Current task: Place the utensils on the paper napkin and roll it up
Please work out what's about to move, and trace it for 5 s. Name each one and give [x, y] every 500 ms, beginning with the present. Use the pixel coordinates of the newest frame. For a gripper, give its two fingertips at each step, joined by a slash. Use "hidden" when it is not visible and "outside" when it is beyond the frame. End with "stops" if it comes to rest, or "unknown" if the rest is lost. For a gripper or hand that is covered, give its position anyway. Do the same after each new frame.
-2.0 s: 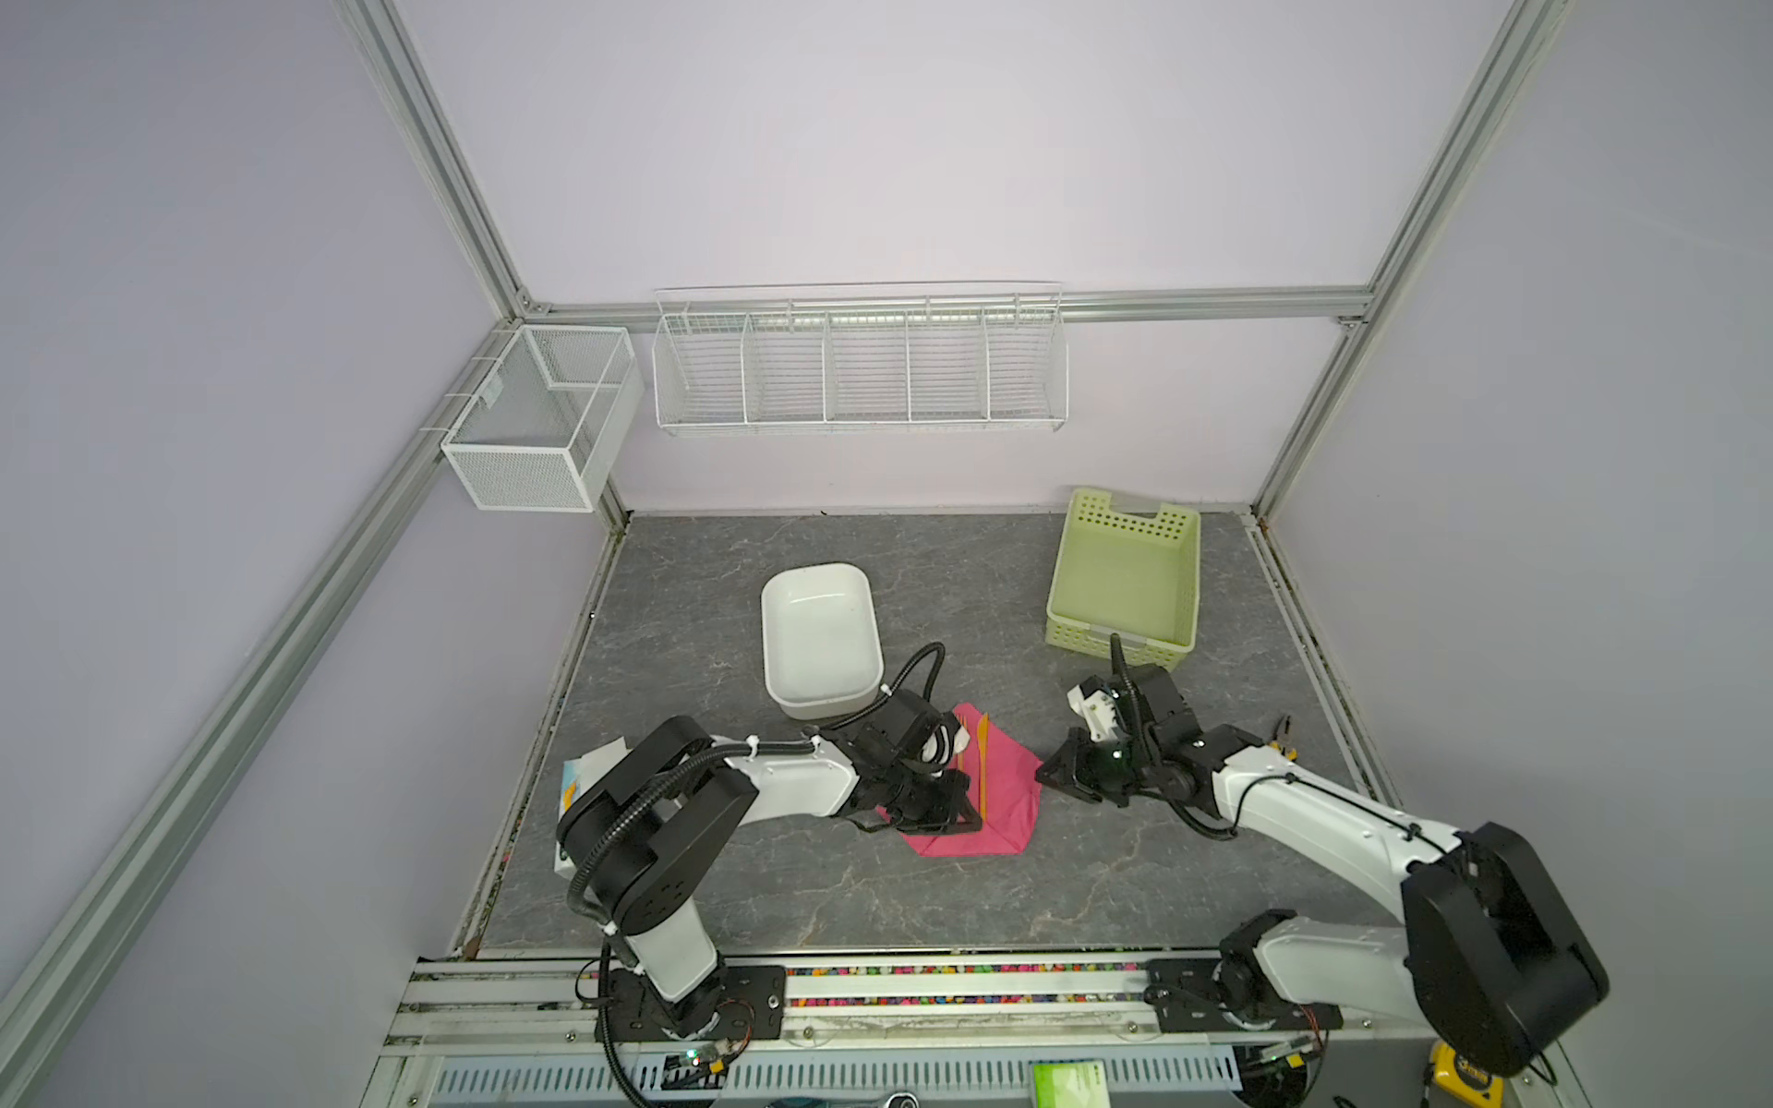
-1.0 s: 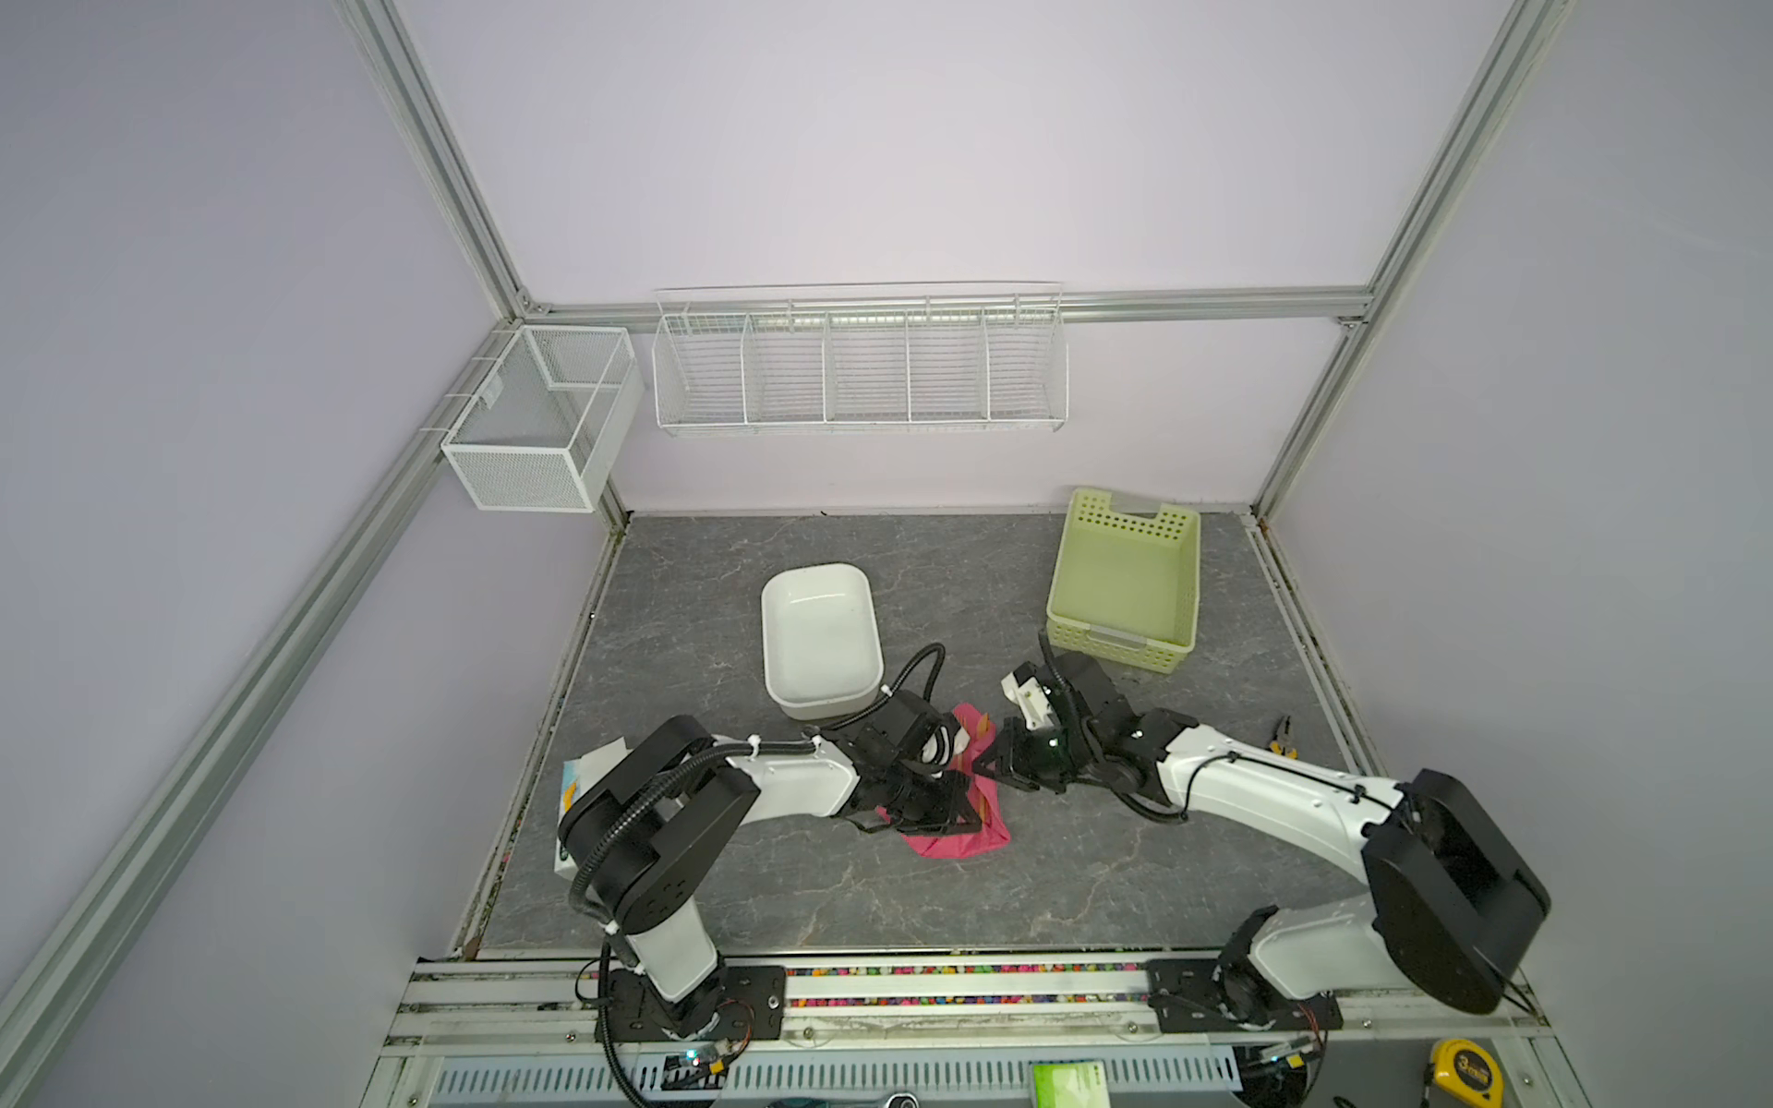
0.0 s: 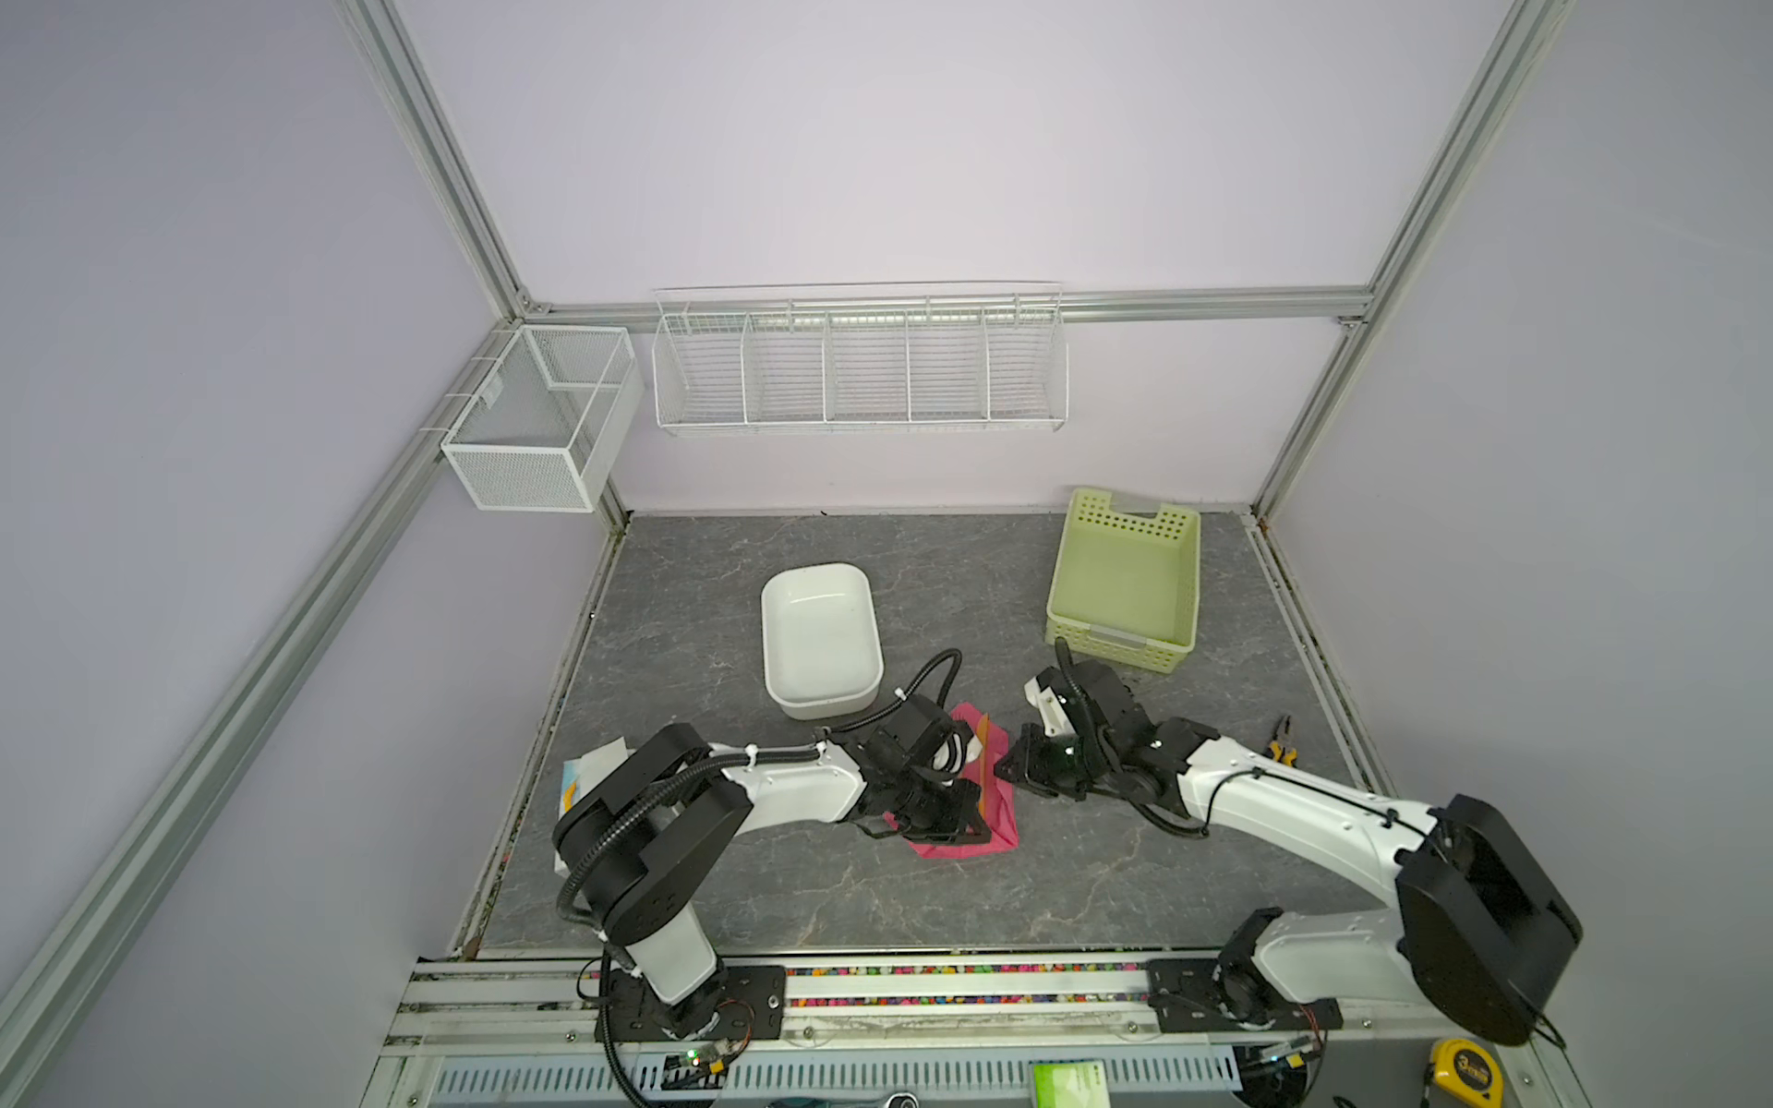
orange plastic spoon: [981, 765] [980, 765] [979, 765] [978, 765] [978, 765] [958, 765] [947, 760] stops
left gripper: [983, 839]/[989, 828] [984, 841]/[990, 830] [976, 839]/[982, 828] [967, 834]/[972, 823] [950, 837]/[958, 825] [942, 842]/[950, 831] [935, 842]/[943, 831] [924, 851]/[933, 840] [920, 856]/[928, 845] [917, 853]/[925, 842] [902, 839]/[910, 828]
right gripper: [994, 767]/[1000, 776] [995, 767]/[1001, 775] [987, 764]/[993, 772] [981, 762]/[986, 770] [981, 765]/[986, 773] [961, 773]/[967, 781] [945, 784]/[951, 793] [933, 787]/[938, 795] [926, 789]/[931, 797] stops

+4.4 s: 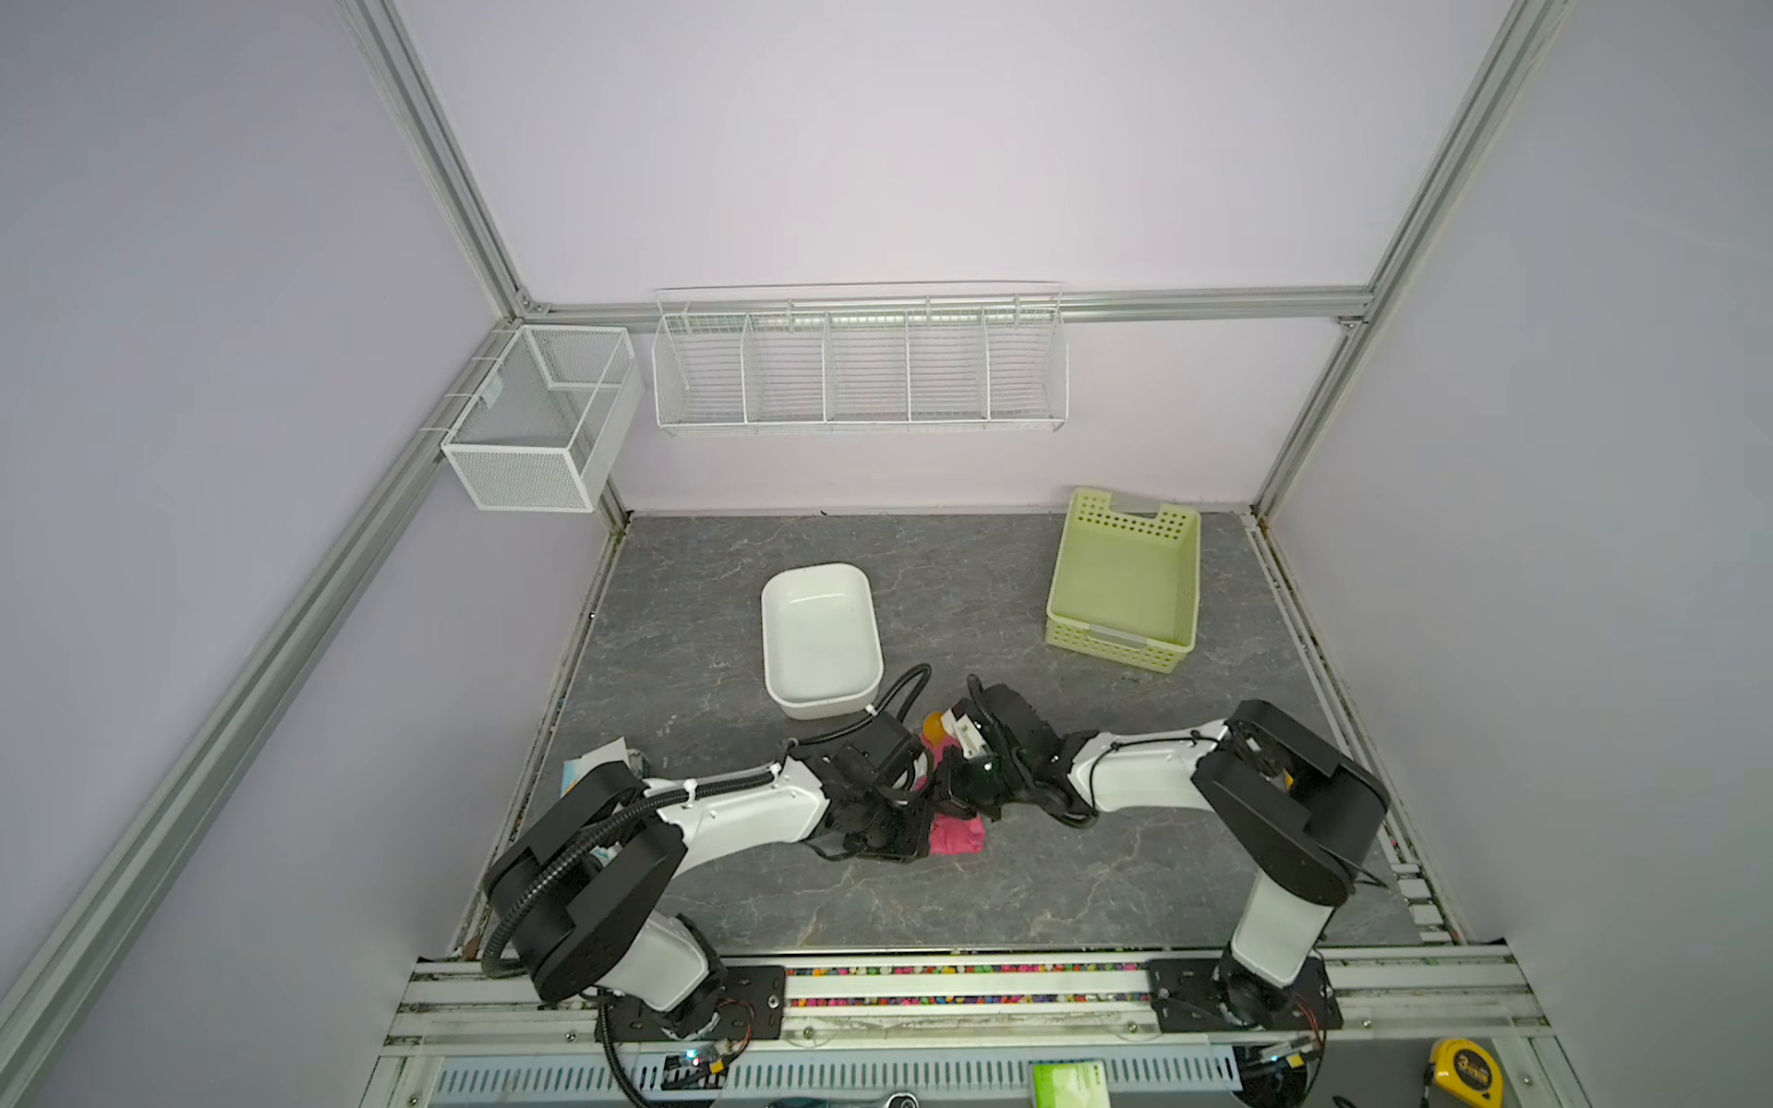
left gripper: [920, 856]/[928, 845] [905, 842]/[913, 831] [890, 828]/[898, 817] [891, 812]/[899, 801] [899, 812]/[907, 801] [903, 812]/[911, 801] [903, 812]/[911, 801] [904, 807]/[912, 796] [905, 795]/[914, 784] [919, 797]/[927, 786] [922, 803]/[931, 795]
right gripper: [922, 792]/[928, 801] [918, 793]/[923, 802] [913, 795]/[919, 803] [912, 794]/[918, 803] [915, 791]/[921, 800] [935, 795]/[941, 804] [964, 812]/[972, 823] [968, 828]/[976, 838] stops

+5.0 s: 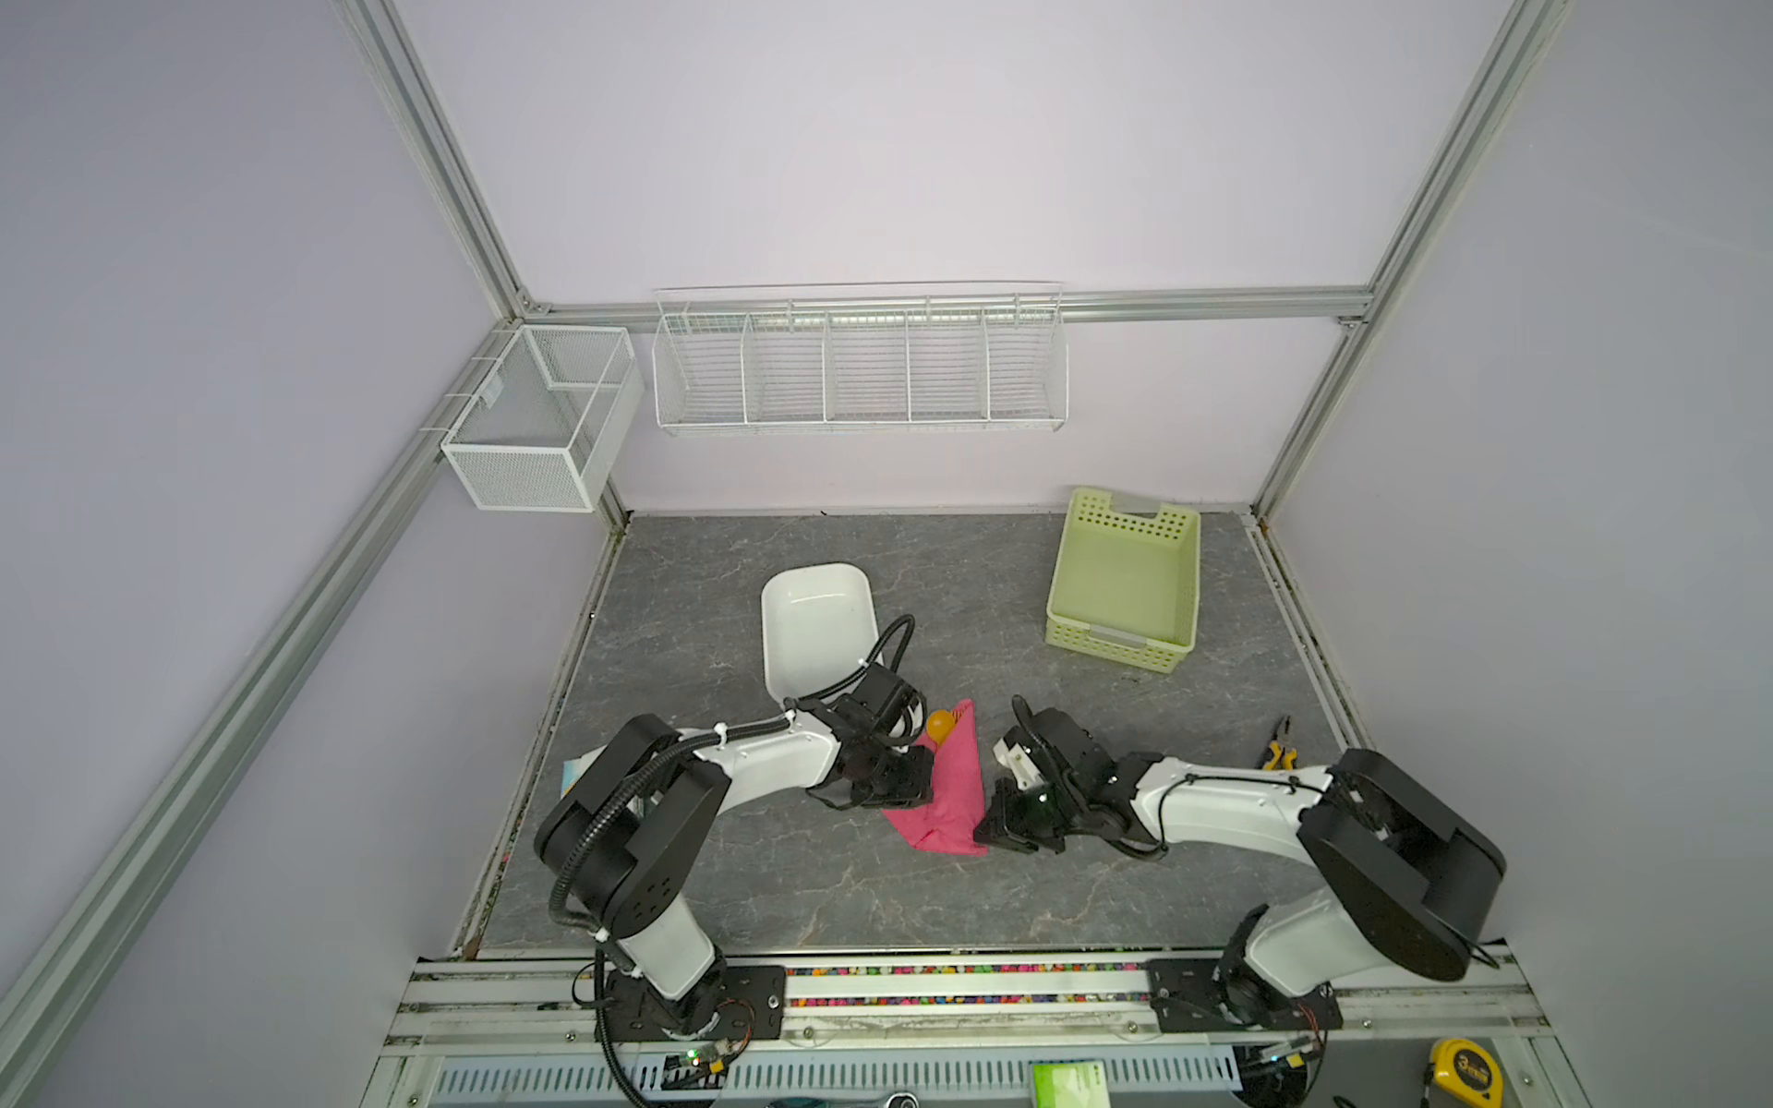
right gripper: [972, 834]/[981, 842] [975, 831]/[981, 839] [975, 829]/[981, 837] [970, 803]/[975, 812] [976, 799]/[983, 807] [971, 794]/[978, 802] [960, 791]/[968, 799] [964, 795]/[970, 803] [967, 796]/[973, 804] [968, 787]/[974, 795] [969, 778]/[975, 786]

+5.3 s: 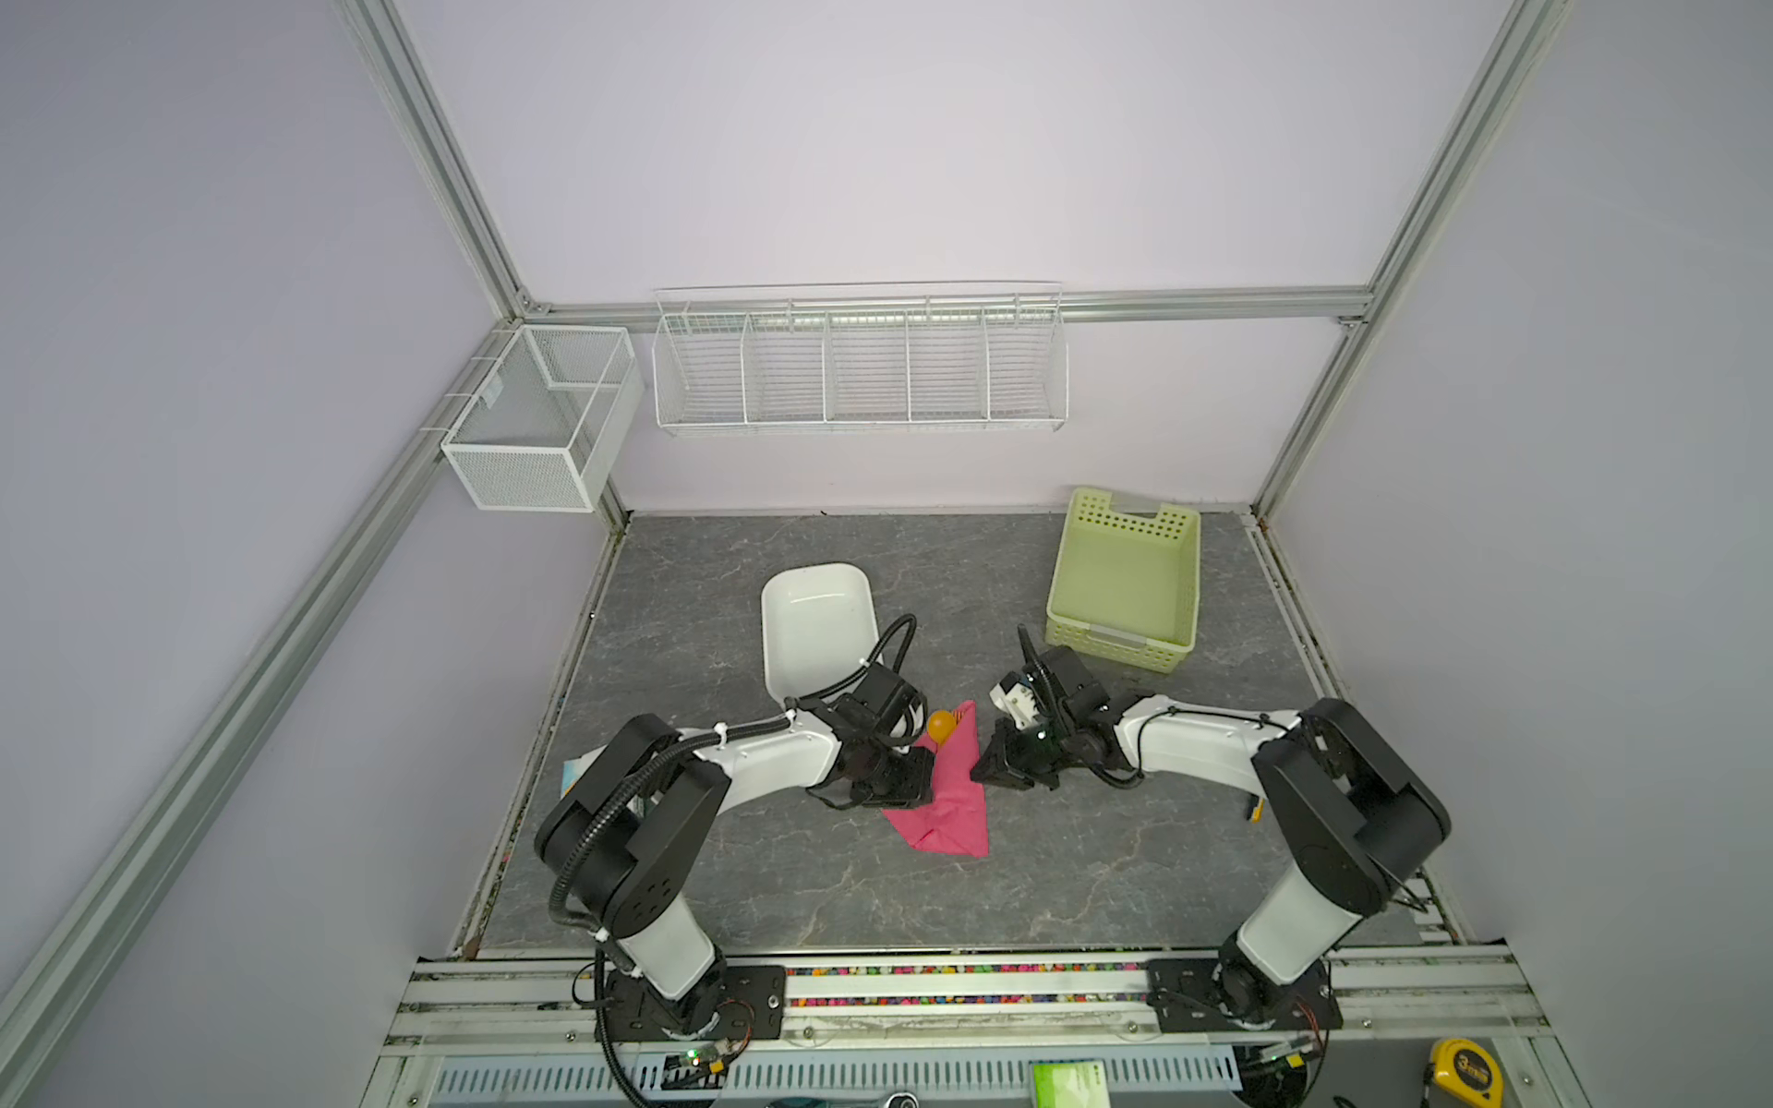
right gripper: [970, 773]/[975, 781] [968, 765]/[975, 773] [967, 751]/[975, 759] [974, 759]/[980, 768] [977, 762]/[983, 770] [968, 754]/[974, 763] [969, 753]/[977, 762] [970, 735]/[976, 744] [972, 734]/[978, 742] [975, 737]/[981, 745] [961, 715]/[970, 723]

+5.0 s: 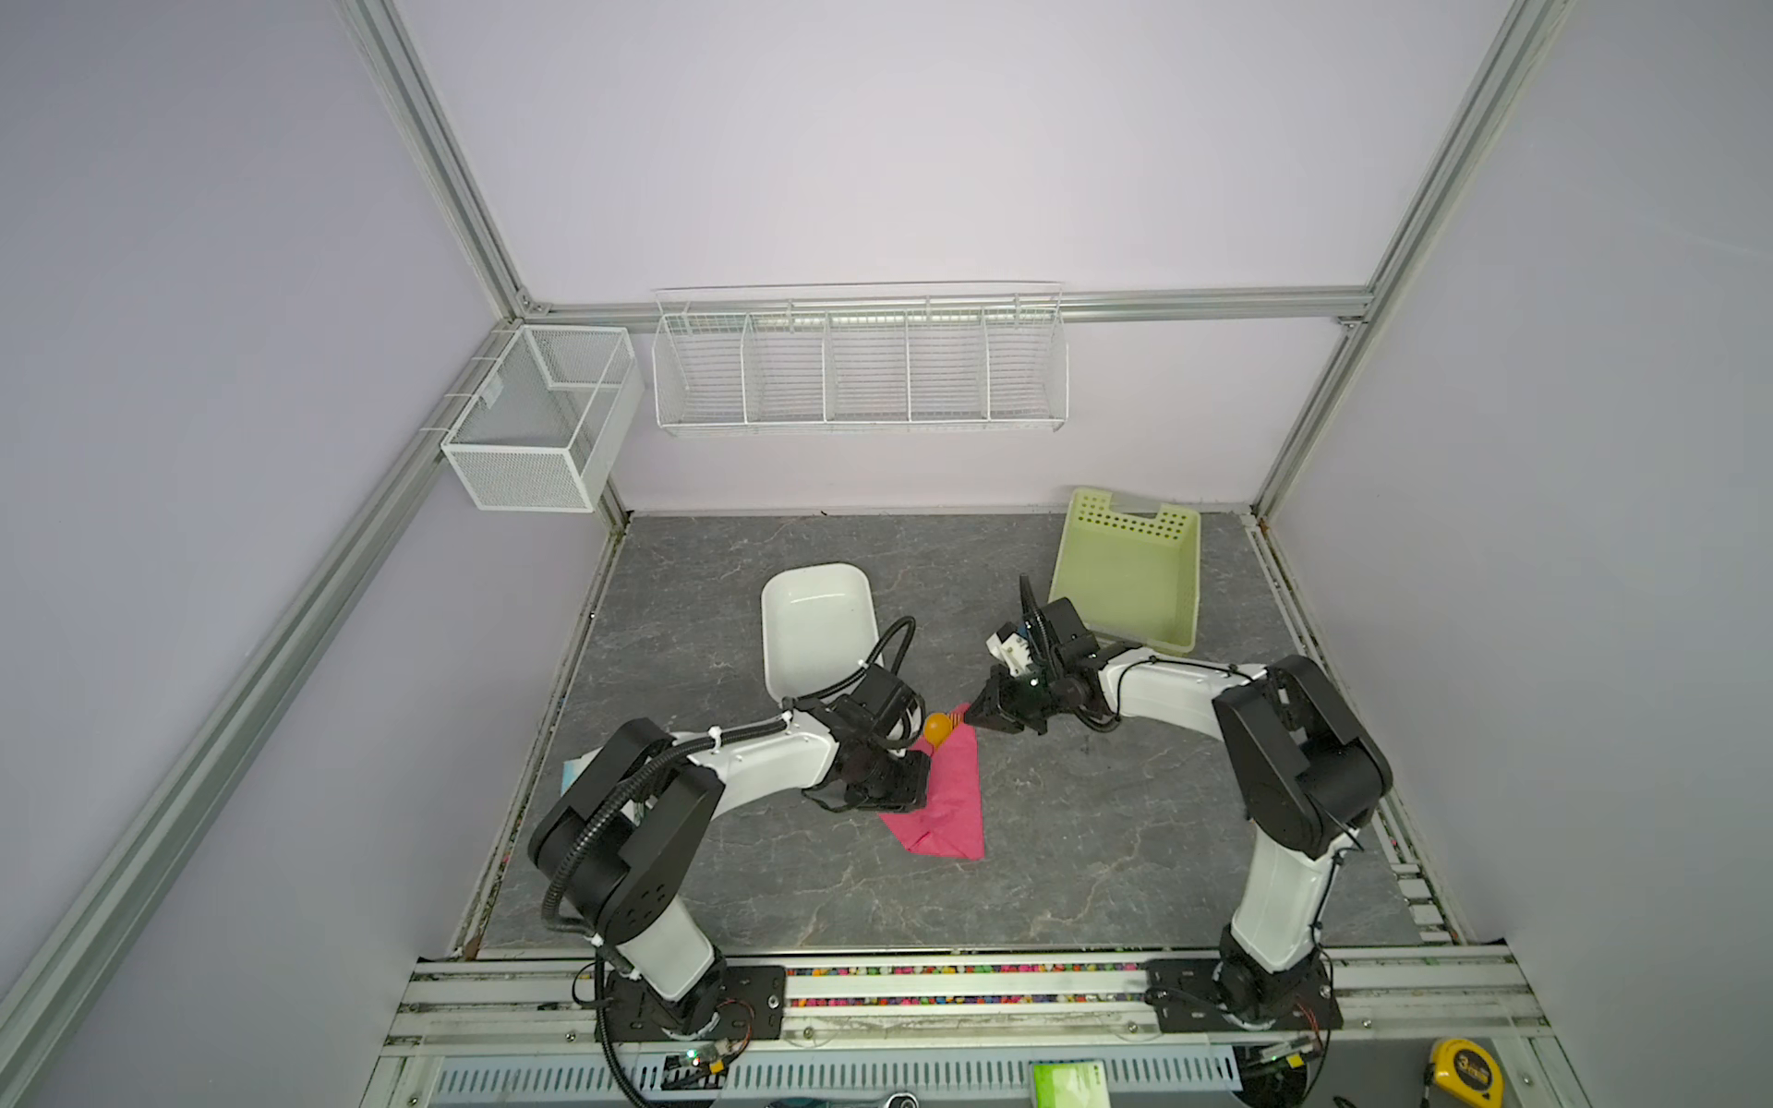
right gripper: [961, 715]/[970, 723] [962, 711]/[970, 719] [963, 707]/[970, 716] [964, 704]/[970, 712] [961, 707]/[967, 716] [961, 709]/[967, 717] [928, 759]/[936, 767] stops

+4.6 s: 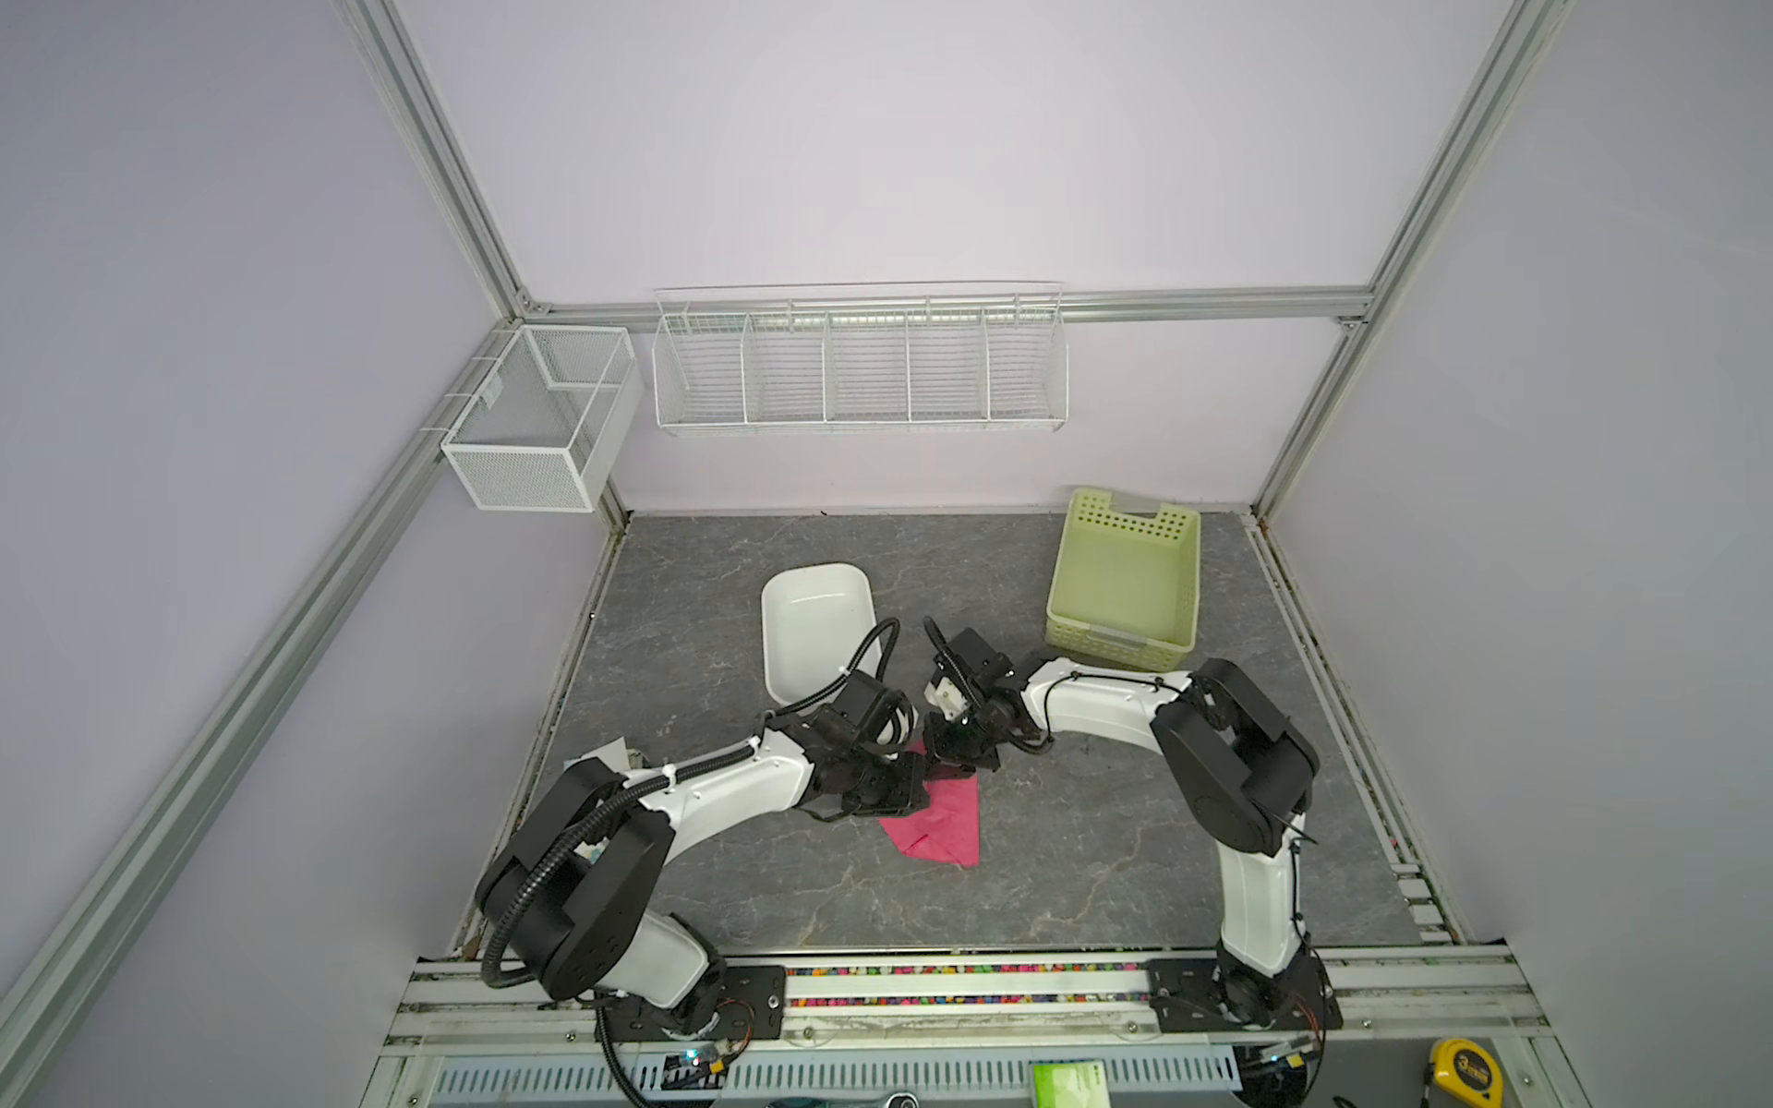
left gripper: [920, 812]/[928, 801] [924, 822]/[931, 811] [928, 831]/[934, 820] [927, 831]/[934, 820] [919, 825]/[927, 814] [886, 801]/[892, 789] [886, 805]/[890, 794] [893, 799]/[898, 784] [897, 778]/[903, 763] [893, 784]/[899, 774] [911, 790]/[914, 780]

